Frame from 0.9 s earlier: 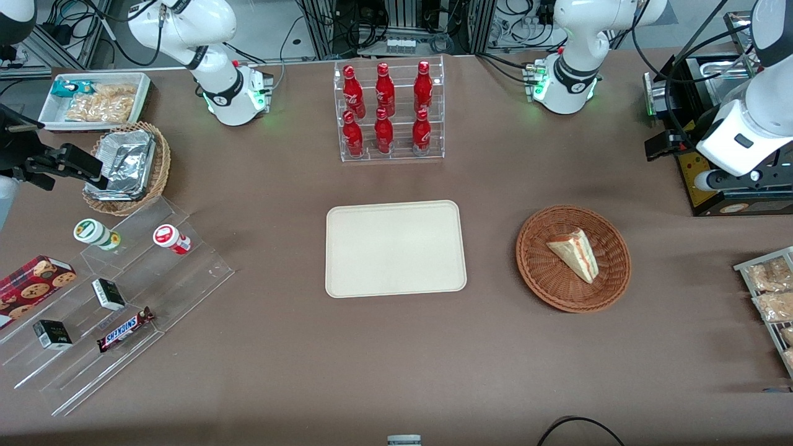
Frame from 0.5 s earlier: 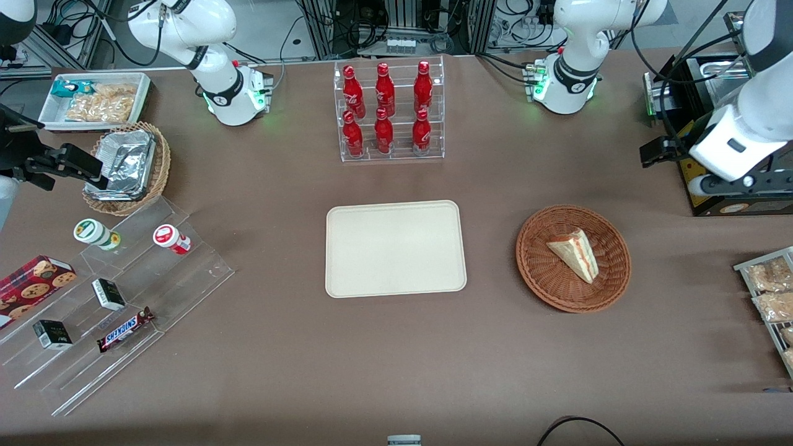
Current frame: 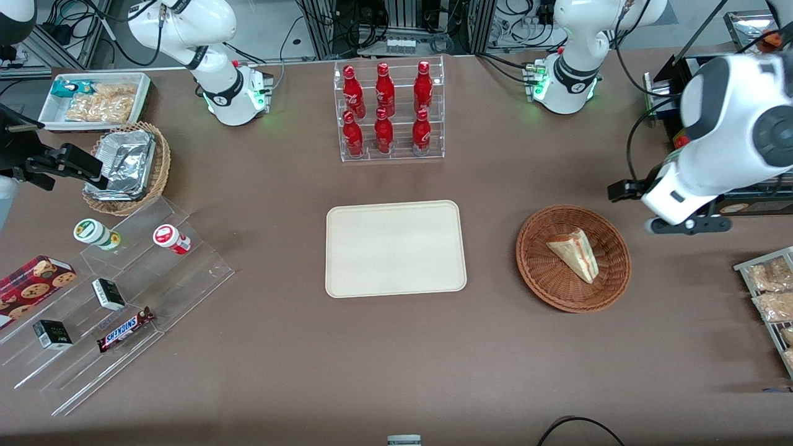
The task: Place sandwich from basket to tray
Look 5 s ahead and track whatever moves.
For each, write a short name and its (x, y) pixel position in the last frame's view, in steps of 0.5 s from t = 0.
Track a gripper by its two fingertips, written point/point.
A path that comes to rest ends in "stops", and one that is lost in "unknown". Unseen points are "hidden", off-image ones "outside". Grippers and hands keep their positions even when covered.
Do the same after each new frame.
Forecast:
triangular sandwich: (575, 254) (575, 254) (575, 254) (575, 254) (574, 252) (573, 250) (567, 248) (511, 250) (455, 252) (414, 251) (396, 248)
gripper: (614, 198)/(658, 196) (589, 219)/(627, 217) (576, 238)/(605, 219) (569, 252)/(590, 228) (563, 255)/(582, 231) (568, 251)/(576, 241) (565, 236)/(571, 231) (509, 226)/(514, 225) (452, 231)/(457, 230) (409, 232)/(414, 231) (391, 228)/(396, 227)

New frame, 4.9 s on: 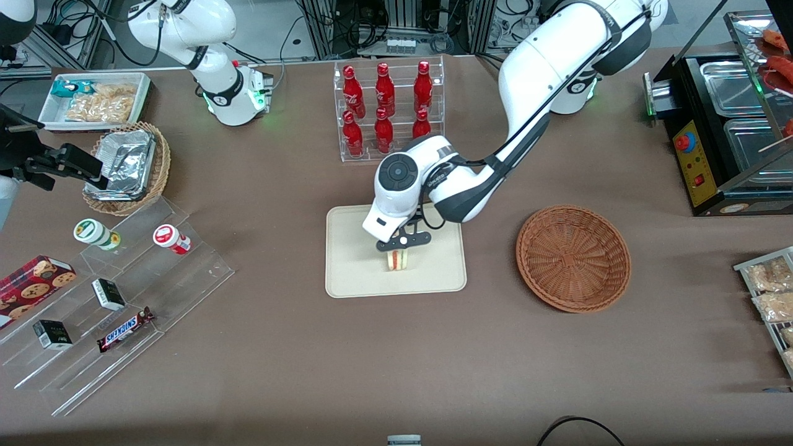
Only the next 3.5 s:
gripper: (393, 229)/(398, 228) (391, 231)/(399, 230) (375, 238)/(406, 232) (399, 225)/(436, 214) (438, 233)/(475, 217) (483, 242)/(519, 222) (532, 231)/(571, 217) (591, 200)/(636, 193)

